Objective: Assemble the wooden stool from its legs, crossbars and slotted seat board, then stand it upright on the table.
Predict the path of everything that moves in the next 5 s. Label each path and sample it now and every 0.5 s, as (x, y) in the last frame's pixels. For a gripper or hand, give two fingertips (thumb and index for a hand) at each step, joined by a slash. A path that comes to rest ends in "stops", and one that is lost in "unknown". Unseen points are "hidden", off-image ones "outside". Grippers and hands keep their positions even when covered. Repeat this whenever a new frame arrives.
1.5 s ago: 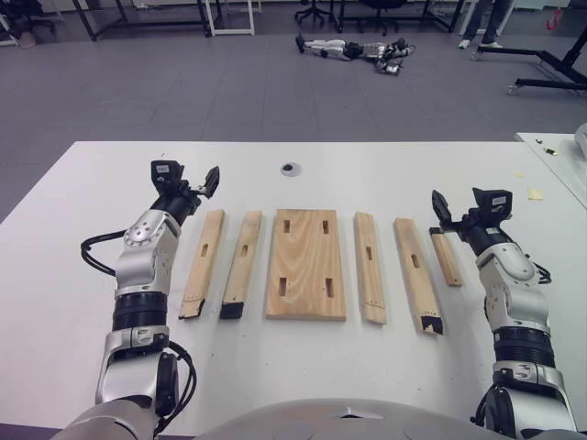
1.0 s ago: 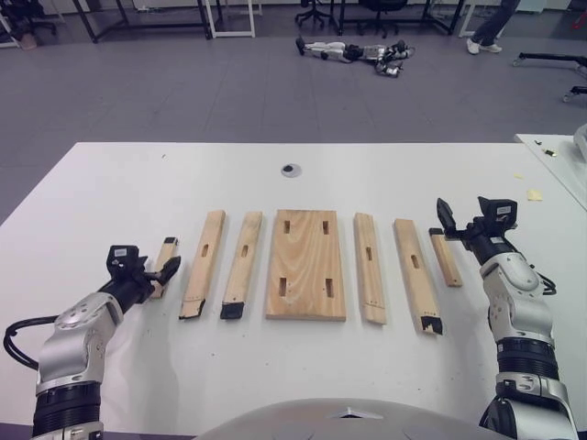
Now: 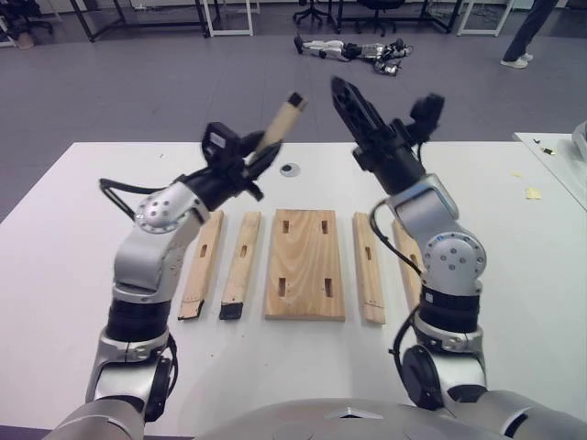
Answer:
short wooden crossbar: (277, 131) (292, 134) (307, 137) (347, 176) (391, 233) (388, 235) (385, 235) (384, 235) (391, 217) (376, 203) (362, 188)
plain wooden leg: (370, 267) (370, 267) (370, 267) (370, 267) (370, 267) (372, 268) (377, 268) (378, 268) (382, 243) (360, 224) (339, 205)
left gripper: (264, 132)/(282, 141) (281, 131)/(297, 144) (298, 131)/(313, 146) (285, 129)/(305, 146) (251, 128)/(279, 145) (251, 129)/(278, 146) (250, 129)/(277, 148) (225, 134)/(252, 148) (237, 138)/(263, 149) (252, 139)/(273, 145) (267, 139)/(284, 140)
right gripper: (334, 78)/(349, 84) (337, 84)/(351, 87) (340, 90)/(353, 90) (370, 137)/(383, 136) (407, 206)/(419, 205) (394, 213)/(408, 212) (381, 222)/(403, 221) (361, 265)/(393, 259) (377, 258)/(403, 253) (360, 243)/(384, 233) (343, 229)/(365, 213)

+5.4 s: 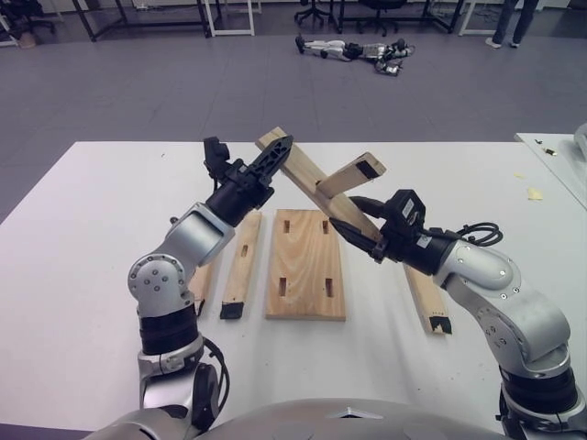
short wooden crossbar: (350, 176) (330, 251) (317, 296) (317, 296) (317, 296) (314, 296) (322, 297) (334, 293) (337, 292) (350, 228) (372, 120)
plain wooden leg: (322, 190) (271, 222) (240, 243) (238, 246) (237, 248) (232, 249) (262, 249) (283, 246) (286, 245) (290, 244) (298, 244)
slotted wooden seat board: (305, 264) (305, 265) (305, 266) (305, 266) (305, 266) (302, 266) (315, 267) (326, 264) (327, 263) (330, 261) (334, 257)
left gripper: (279, 139)/(292, 137) (231, 177)/(245, 172) (201, 200)/(215, 195) (199, 203)/(213, 199) (196, 207)/(210, 203) (192, 209)/(206, 205) (236, 219)/(256, 213) (265, 200)/(291, 197) (198, 121)/(243, 120) (194, 60)/(235, 59) (246, 22)/(267, 18)
right gripper: (329, 218)/(349, 197) (361, 237)/(388, 219) (375, 247)/(406, 231) (362, 243)/(391, 226) (348, 239)/(376, 222) (344, 240)/(371, 222) (335, 243)/(360, 221) (344, 248)/(369, 230) (333, 279)/(357, 264) (340, 232)/(361, 217) (362, 130)/(380, 113)

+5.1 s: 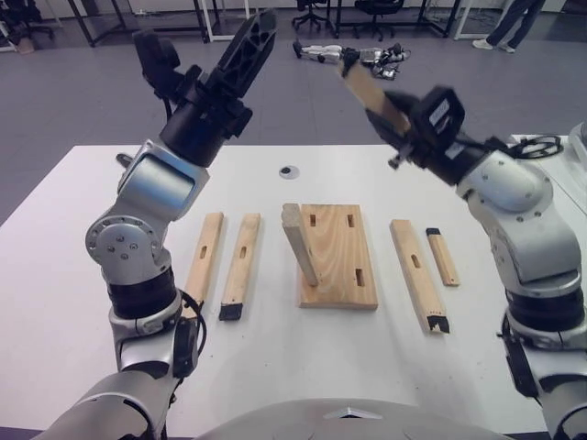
short wooden crossbar: (376, 98) (310, 60) (307, 60) (234, 153) (200, 218) (215, 232) stops
wooden leg with black taped end: (242, 266) (242, 266) (242, 266) (242, 266) (241, 265) (238, 265) (231, 267) (229, 262) stops
left gripper: (257, 15)/(273, 9) (278, 0)/(294, 0) (272, 4)/(289, 2) (202, 117)/(217, 116) (174, 193)/(186, 195) (194, 208)/(205, 209) (195, 210)/(208, 209) stops
right gripper: (366, 110)/(384, 92) (302, 76)/(322, 50) (300, 77)/(321, 50) (364, 135)/(394, 116) (396, 179)/(431, 165) (387, 191)/(420, 180) (386, 192)/(419, 180) (383, 194)/(415, 181) (381, 197)/(412, 183) (379, 198)/(409, 185) (377, 200)/(407, 186)

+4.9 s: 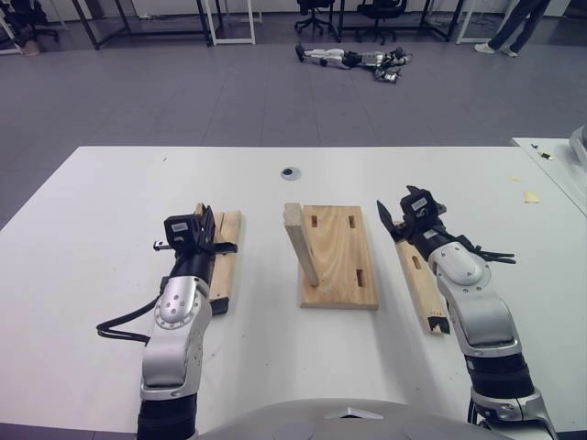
short wooden crossbar: (211, 230) (216, 233) (221, 234) (226, 235) (229, 236) (230, 236) (236, 185) (297, 88) (305, 94) (328, 141) (351, 187)
wooden leg with black taped end: (225, 261) (227, 262) (229, 265) (232, 267) (235, 266) (238, 264) (252, 214) (330, 117) (336, 123) (365, 160) (395, 197)
clear plastic bottle: hidden hidden hidden (244, 88) (333, 98) (444, 110) (537, 126) (571, 104) (571, 103) (568, 106) (565, 109)
left gripper: (197, 207)/(209, 205) (205, 209)/(215, 209) (209, 224)/(227, 224) (214, 239)/(240, 240) (217, 255)/(242, 257) (220, 271)/(242, 274) (233, 226)/(255, 232) (293, 139)/(316, 156) (295, 143)/(316, 162) (272, 137)/(302, 152) (249, 131)/(288, 142)
right gripper: (377, 200)/(407, 186) (377, 201)/(406, 186) (376, 201)/(405, 186) (374, 202)/(404, 186) (373, 202)/(402, 186) (370, 202)/(400, 187) (371, 158)/(395, 159) (356, 58)/(371, 60) (357, 75)/(372, 77) (386, 112)/(403, 116) (416, 149)/(433, 156)
human hand: outside outside outside (254, 82)/(249, 88) (346, 91)/(339, 97) (460, 103)/(451, 108) (556, 122)/(543, 126) (582, 94)/(574, 85) (581, 93)/(573, 83) (578, 95)/(568, 87) (574, 98)/(563, 91)

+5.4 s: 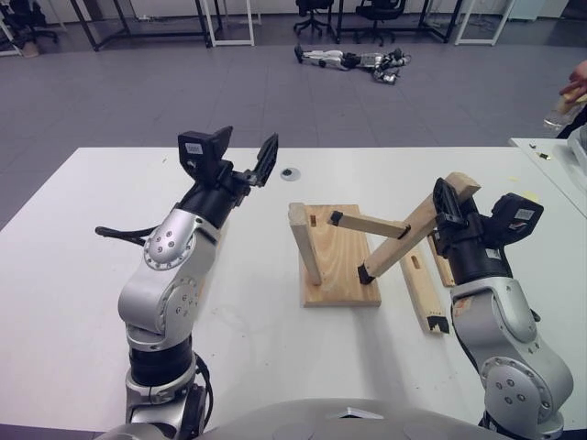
short wooden crossbar: (370, 225) (364, 225) (369, 227) (369, 230) (373, 234) stops
plain wooden leg: (305, 243) (305, 243) (327, 240) (325, 240) (328, 244) stops
slotted wooden seat board: (337, 255) (337, 255) (349, 252) (347, 252) stops
left gripper: (231, 126)/(276, 134) (250, 119)/(296, 127) (283, 99)/(336, 115) (299, 118)/(346, 138) (308, 132)/(351, 156) (321, 130)/(366, 159) (332, 138)/(376, 173) (332, 141)/(375, 176) (329, 140)/(373, 175) (326, 139)/(370, 172) (322, 138)/(367, 167)
right gripper: (439, 179)/(458, 187) (432, 180)/(453, 188) (427, 175)/(450, 182) (429, 183)/(452, 190) (434, 188)/(457, 196) (435, 190)/(458, 198) (433, 190)/(457, 198) (431, 192)/(457, 199) (428, 192)/(454, 198) (430, 167)/(463, 165) (419, 158)/(455, 147)

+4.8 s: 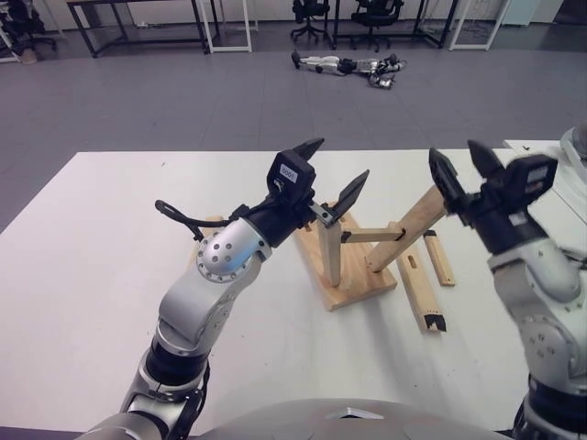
plain wooden leg: (330, 247) (331, 246) (331, 246) (329, 242) (330, 242) (329, 241) (332, 236) stops
wooden leg with black taped end: (417, 223) (424, 231) (431, 240) (427, 233) (426, 228) (425, 226) (425, 224) stops
slotted wooden seat board: (343, 254) (348, 255) (354, 256) (350, 252) (350, 250) (350, 248) stops
left gripper: (324, 138)/(369, 170) (320, 137)/(365, 164) (316, 135)/(362, 159) (303, 122)/(351, 140) (300, 118)/(349, 137) (307, 137)/(353, 158) (314, 128)/(358, 149) stops
right gripper: (432, 148)/(470, 140) (399, 173)/(433, 158) (367, 197)/(395, 175) (353, 181)/(383, 161) (352, 159)/(385, 143) (355, 178)/(375, 161) (363, 202)/(357, 176) (354, 226)/(346, 206) (354, 230)/(352, 219) (358, 236)/(354, 225) (358, 237)/(353, 226)

